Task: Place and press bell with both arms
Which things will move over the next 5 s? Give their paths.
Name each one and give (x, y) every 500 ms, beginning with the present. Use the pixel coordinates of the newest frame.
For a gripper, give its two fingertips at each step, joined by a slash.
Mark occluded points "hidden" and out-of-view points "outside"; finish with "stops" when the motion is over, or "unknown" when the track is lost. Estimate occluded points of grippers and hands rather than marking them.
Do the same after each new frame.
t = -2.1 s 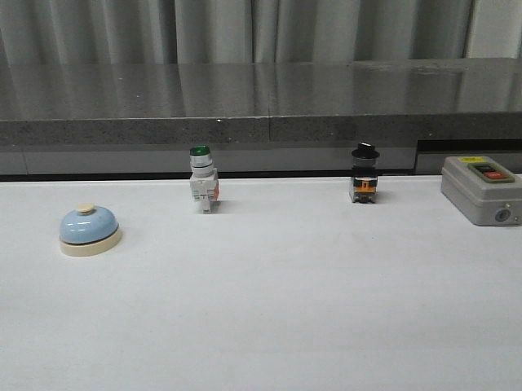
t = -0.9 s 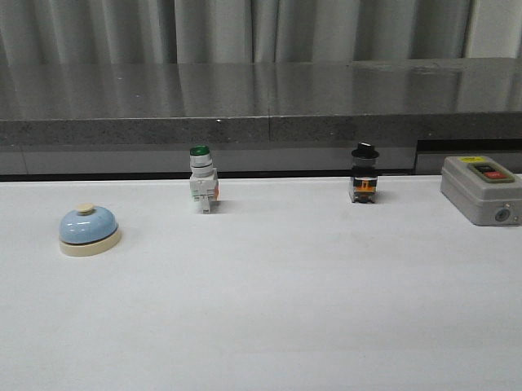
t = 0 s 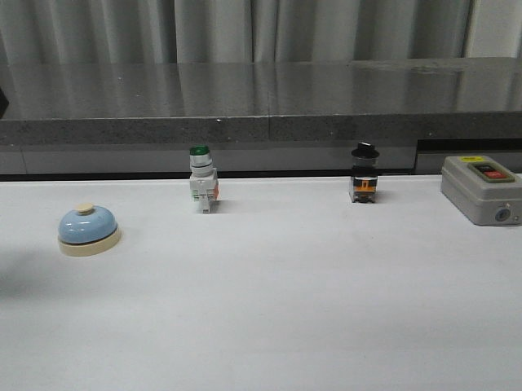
blue bell with cream base: (90, 231) (90, 231) (90, 231) (102, 215) (133, 175) (234, 182) (286, 235) (282, 255) stops
robot's left gripper: outside (45, 170)/(89, 165) (62, 218)/(105, 213) (68, 236)/(104, 233) (101, 194)/(134, 191) (232, 174)/(268, 177) (269, 238)/(306, 248) (267, 232)/(314, 245) (237, 125)/(238, 125) (72, 68)/(72, 68) outside

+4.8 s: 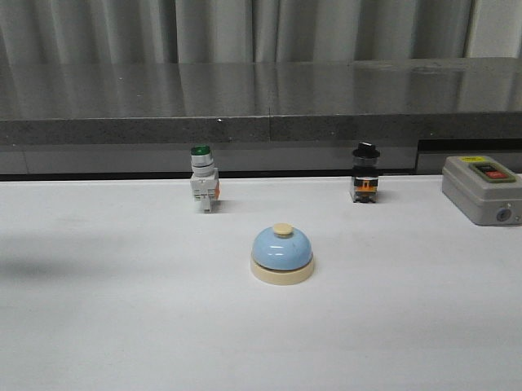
robot's right gripper: outside outside outside outside outside outside outside outside outside outside (410, 112)/(410, 112)

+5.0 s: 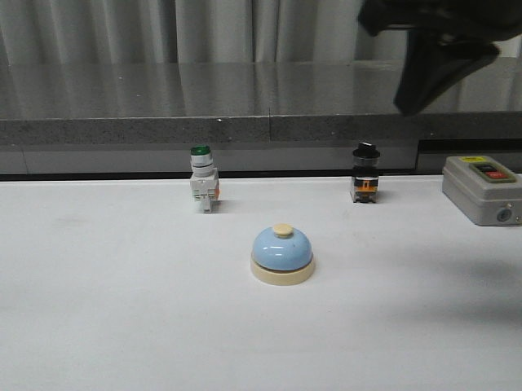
robot's right gripper: (410, 112)/(410, 112) (299, 169)/(299, 169) (284, 227)/(284, 227) (293, 187)/(293, 187) (428, 127)/(428, 127) outside outside outside outside outside outside

